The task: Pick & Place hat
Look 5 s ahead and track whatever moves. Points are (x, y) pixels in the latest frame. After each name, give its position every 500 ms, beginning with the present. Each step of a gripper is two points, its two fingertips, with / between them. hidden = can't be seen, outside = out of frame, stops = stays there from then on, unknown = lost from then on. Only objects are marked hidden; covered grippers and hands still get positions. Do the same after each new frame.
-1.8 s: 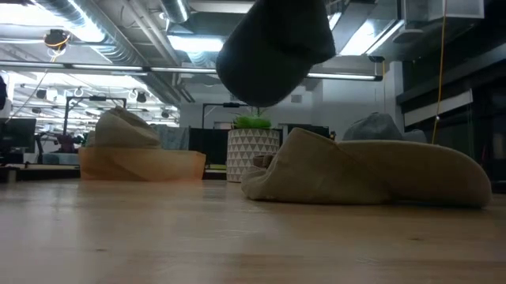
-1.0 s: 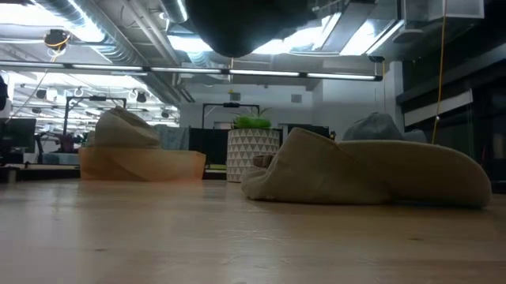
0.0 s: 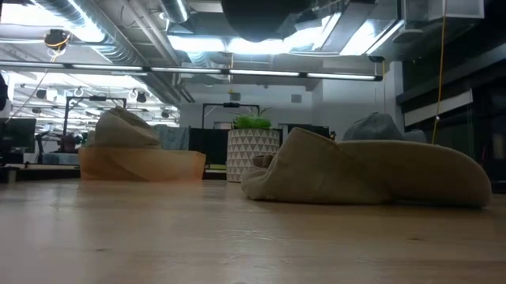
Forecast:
gray baseball cap: (263, 4) (256, 15) (271, 24) (283, 33) (295, 42) (305, 49) (304, 49) (345, 75) (364, 88) (356, 85) (347, 86)
robot's left gripper: outside outside outside (308, 23)/(309, 22) (305, 24)/(305, 24) (303, 25)/(304, 25) (301, 27)/(301, 26) (296, 29)/(303, 24) (296, 27)/(305, 17) (273, 27)/(281, 16) (266, 32)/(273, 22)
robot's right gripper: outside outside outside outside/(361, 3) outside/(329, 9) outside/(315, 8) outside/(312, 1) (335, 28)/(335, 29) (352, 30)/(352, 30) (355, 41)/(355, 41) (346, 41)/(346, 41)

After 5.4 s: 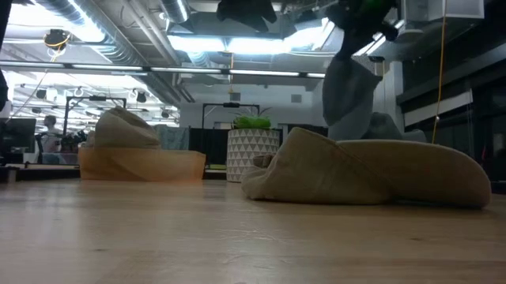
gray baseball cap: (349, 103) (353, 127) (376, 129) stops
robot's left gripper: (266, 32)/(273, 23) (265, 34)/(272, 24) (264, 34)/(272, 24) (264, 34)/(271, 24) (262, 36)/(269, 26) (260, 35)/(266, 25) (267, 31)/(263, 19) (259, 53)/(257, 41) (255, 55)/(254, 42) (254, 53)/(253, 40) (246, 59)/(246, 49)
robot's right gripper: (341, 59)/(342, 59) (340, 93)/(340, 93) (384, 95)/(384, 95) (384, 98)/(390, 98) (377, 89)/(385, 87) (376, 54)/(375, 61) (403, 14)/(393, 34) (463, 25)/(438, 57) (484, 99)/(453, 115) (472, 143)/(441, 148) (430, 182)/(417, 178)

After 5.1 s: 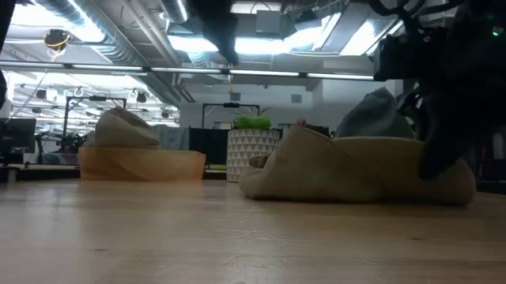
tan baseball cap: (356, 168) (321, 123) (285, 78) (263, 29) hidden (233, 2) (251, 11) (244, 3) (243, 3) (247, 3) (260, 3)
robot's left gripper: (235, 64)/(234, 55) (216, 46)/(213, 37) outside outside outside outside outside outside outside outside outside
robot's right gripper: (424, 178)/(416, 176) (403, 129)/(402, 129) outside outside outside outside outside outside outside outside outside

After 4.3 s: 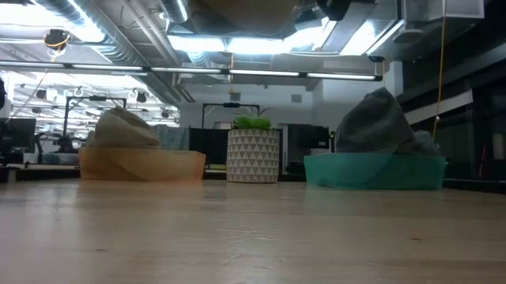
tan baseball cap: (242, 2) (255, 3) (267, 4) (271, 4) (260, 4) (253, 3) (253, 3) (252, 3) (251, 2) (253, 2) (241, 0)

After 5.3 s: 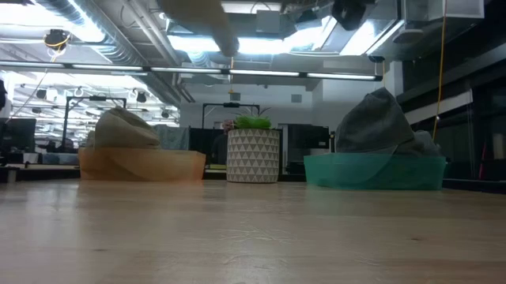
tan baseball cap: (198, 5) (247, 19) (275, 19) (287, 20) (288, 22) (286, 14) (286, 6) (285, 5) (280, 10) (282, 15) (283, 20)
robot's right gripper: outside outside outside/(285, 1) outside outside outside outside outside outside outside outside

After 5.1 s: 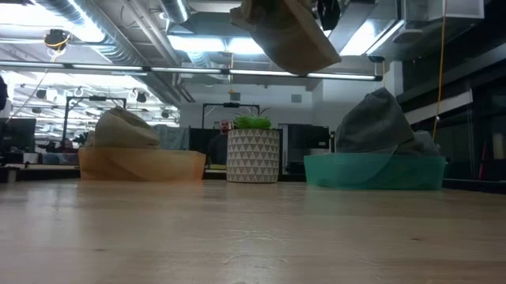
tan baseball cap: (283, 21) (277, 22) (250, 28) (230, 29) (277, 14) (260, 12) (274, 6) (271, 5) (223, 14) (196, 20) (182, 22)
robot's right gripper: outside outside outside outside outside (292, 11)/(292, 12) outside (274, 55)/(274, 55) (310, 34)/(310, 35) (328, 20)/(328, 20) (329, 21)/(329, 21)

